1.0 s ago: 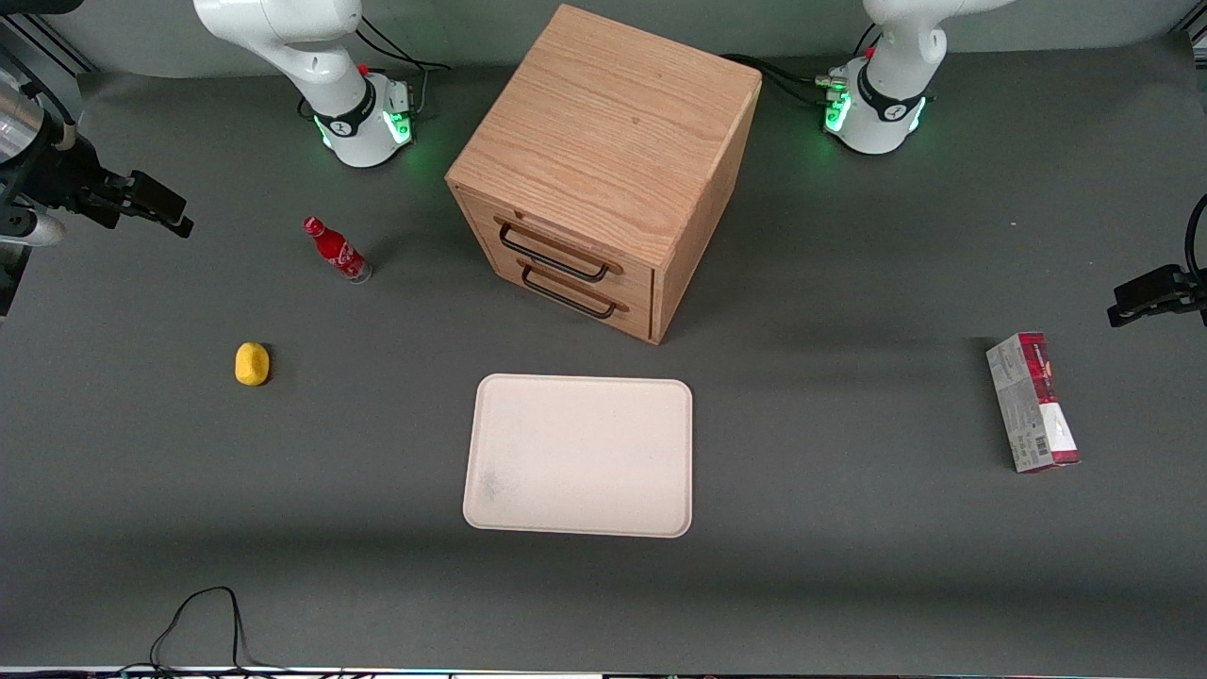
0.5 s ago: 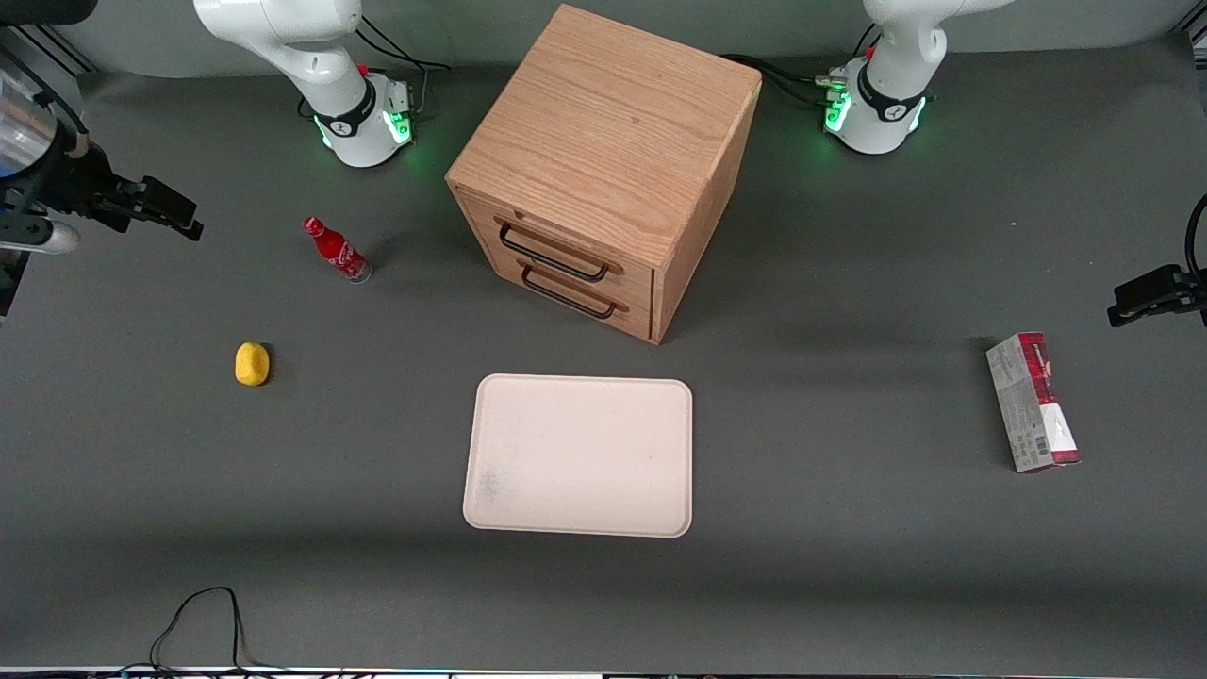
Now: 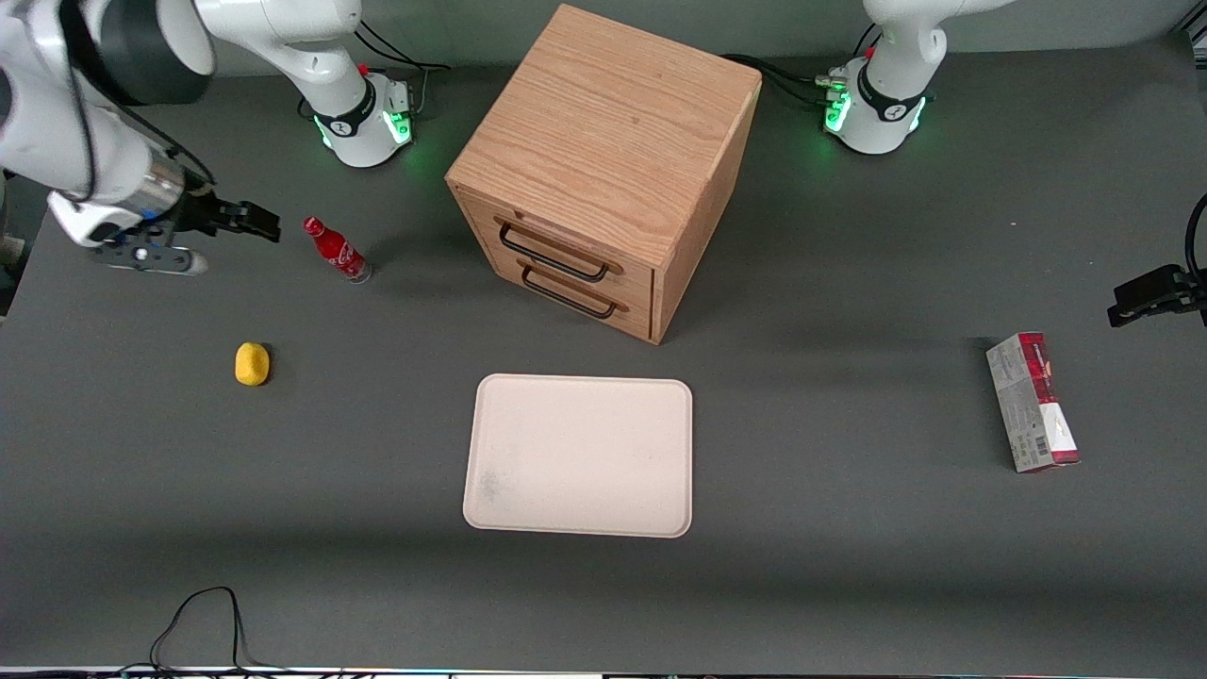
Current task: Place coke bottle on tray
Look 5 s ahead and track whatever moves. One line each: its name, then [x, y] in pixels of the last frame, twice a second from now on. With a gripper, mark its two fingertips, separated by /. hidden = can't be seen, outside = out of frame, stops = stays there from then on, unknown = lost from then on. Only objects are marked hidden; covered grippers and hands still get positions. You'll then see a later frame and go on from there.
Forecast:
red coke bottle: [339, 251] [339, 251] [339, 251] [339, 252] [337, 253] [318, 271] [250, 279] [220, 314] [312, 382] [428, 451] [483, 478]
gripper: [220, 231]/[278, 237] [291, 246]/[340, 248] [301, 240]/[349, 242] [302, 230]/[349, 233] [316, 233]/[334, 234] [297, 246]/[316, 247] [219, 249]/[242, 251] [169, 279]/[198, 280] [276, 343]/[304, 343] [412, 439]/[435, 439] [463, 459]/[485, 458]

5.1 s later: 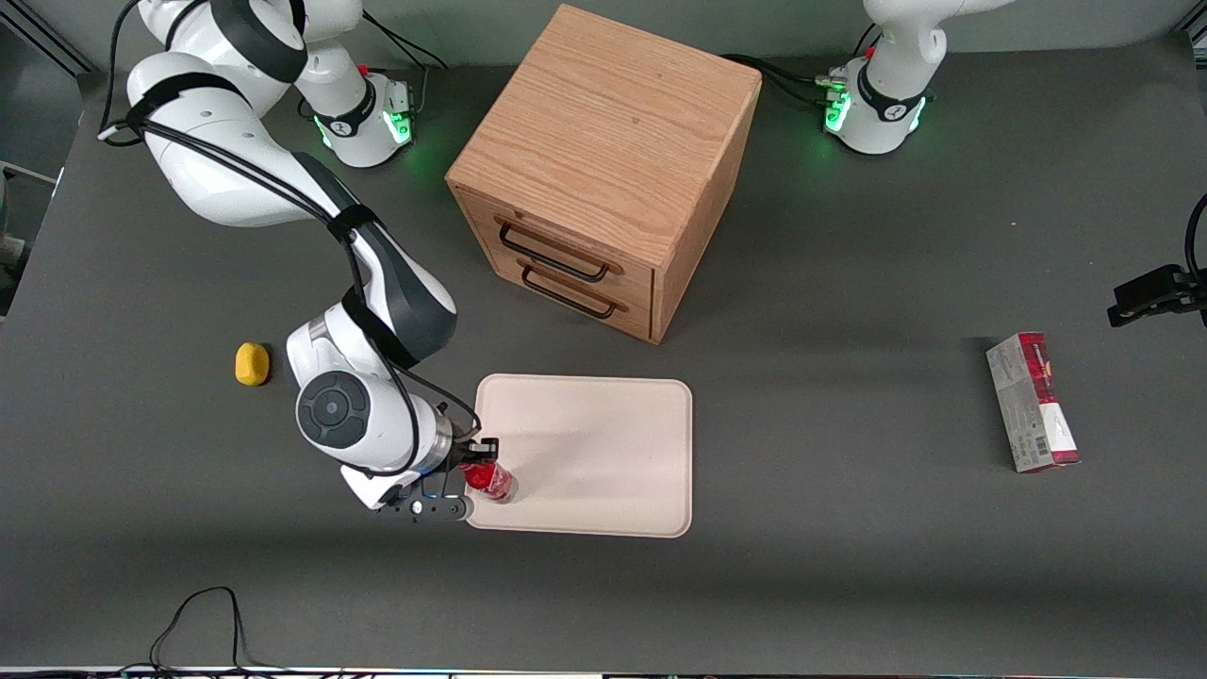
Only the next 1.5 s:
gripper: [464, 459]/[485, 459] [454, 467]/[493, 467] [393, 466]/[452, 469] [242, 388]/[307, 390]

